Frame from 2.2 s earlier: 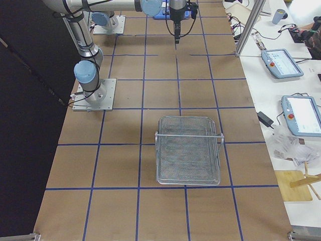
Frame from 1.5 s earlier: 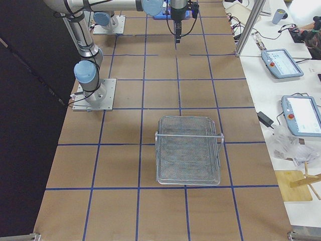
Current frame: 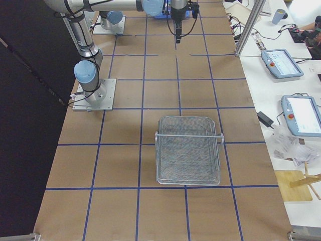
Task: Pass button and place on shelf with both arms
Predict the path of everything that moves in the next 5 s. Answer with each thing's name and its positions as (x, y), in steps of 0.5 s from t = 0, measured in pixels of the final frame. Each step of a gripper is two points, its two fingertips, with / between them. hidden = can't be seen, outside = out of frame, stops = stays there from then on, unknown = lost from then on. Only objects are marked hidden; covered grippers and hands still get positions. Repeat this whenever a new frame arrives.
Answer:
robot's left gripper: (163, 9)/(163, 14) (163, 11)/(163, 16) (163, 12)/(163, 16) (165, 10)/(165, 12) (172, 0)/(170, 2) (175, 4)/(171, 5) (176, 11)/(171, 12) (176, 19)/(171, 19) (174, 23)/(169, 23) (170, 24)/(165, 23) (169, 24)/(163, 24)
robot's right gripper: (178, 33)/(178, 44) (178, 33)/(178, 43) (178, 33)/(178, 43) (178, 32)/(178, 42) (178, 30)/(178, 41) (176, 29)/(178, 40) (175, 36)/(179, 49) (169, 35)/(172, 49) (168, 23)/(172, 38) (167, 20)/(176, 32) (162, 18)/(174, 26)

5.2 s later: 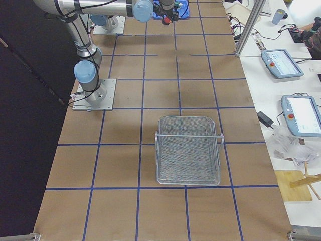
red push button: (167, 21) (166, 20) (166, 19) (166, 19) (166, 19) (165, 19) (168, 27) (175, 46) (179, 72) (182, 99) (186, 123)
robot's left gripper: (169, 24)/(163, 24) (169, 23)/(163, 23) (168, 23)/(163, 22) (168, 22)/(162, 22) (168, 22)/(162, 22) (168, 22)/(162, 22) (172, 19)/(159, 19) (172, 12)/(160, 11) (173, 2)/(162, 3) outside outside
robot's right gripper: (158, 16)/(172, 22) (157, 17)/(172, 19) (158, 18)/(172, 20) (159, 18)/(173, 20) (161, 18)/(171, 20) (163, 19)/(169, 20) (164, 20)/(170, 22) (171, 45)/(178, 46) (175, 80)/(182, 82) (180, 107)/(188, 110) (182, 123)/(190, 126)

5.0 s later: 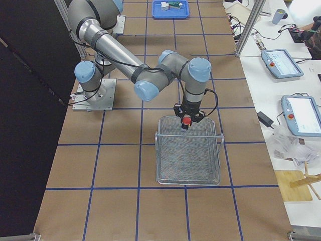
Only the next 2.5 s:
robot's right gripper: (182, 123)/(190, 125) (183, 122)/(194, 126) (181, 102)/(198, 109) (182, 58)/(194, 67) (173, 30)/(178, 40) (174, 25)/(174, 36)

